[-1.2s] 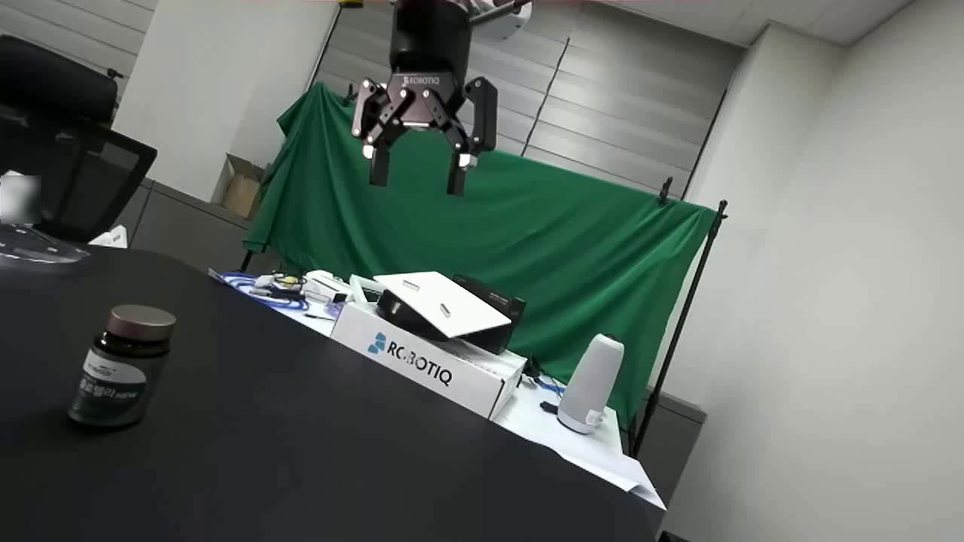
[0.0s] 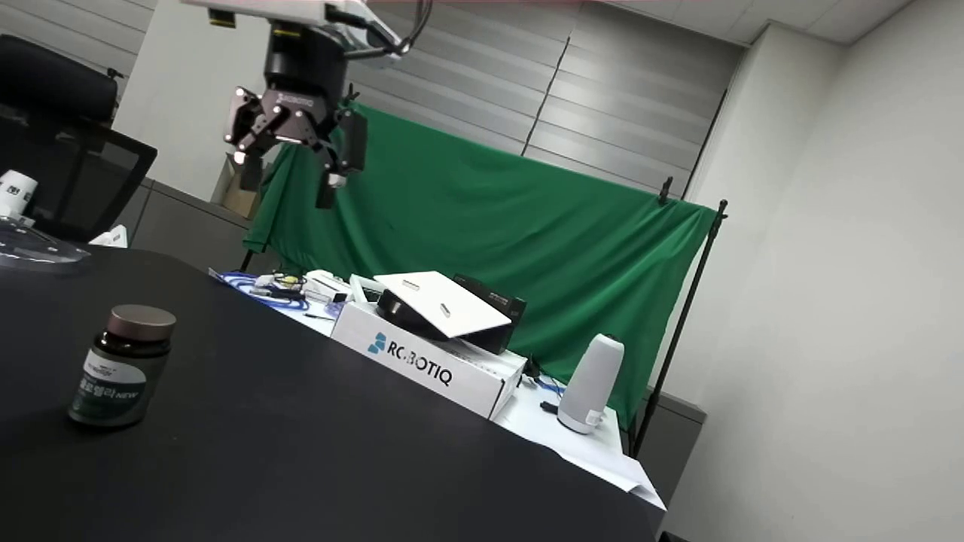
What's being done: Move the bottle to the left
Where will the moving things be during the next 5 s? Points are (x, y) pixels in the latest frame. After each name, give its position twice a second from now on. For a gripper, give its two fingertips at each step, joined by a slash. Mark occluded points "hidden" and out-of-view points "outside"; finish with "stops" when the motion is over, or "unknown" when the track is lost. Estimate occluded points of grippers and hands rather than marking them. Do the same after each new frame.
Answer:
dark pill bottle with green label: (122, 366) (122, 366) (122, 366) (122, 366) (122, 366) (123, 366) (137, 357) (164, 321) (173, 307) (183, 306) (217, 303)
black Robotiq gripper: (249, 188)/(324, 208) (142, 219)/(228, 246) (70, 252)/(168, 285) (78, 261)/(174, 294) (90, 287)/(179, 317) (109, 314)/(175, 333) (123, 308)/(181, 325) (149, 275)/(205, 291) (159, 262)/(214, 277) (170, 263)/(221, 277) (206, 267)/(249, 278)

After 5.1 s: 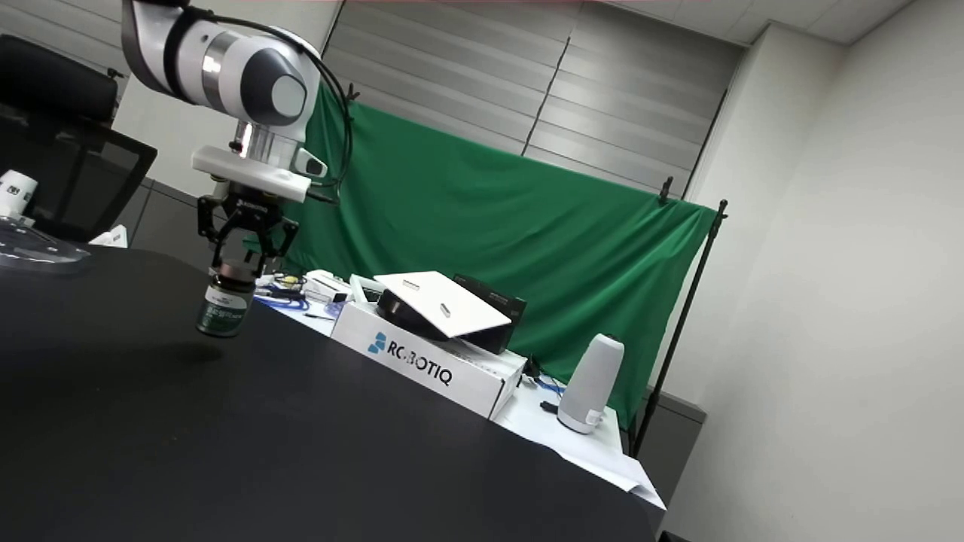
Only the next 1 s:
dark pill bottle with green label: (226, 303) (206, 289) (199, 291)
black Robotiq gripper: (215, 268)/(256, 279) (196, 257)/(235, 267) (189, 262)/(227, 271)

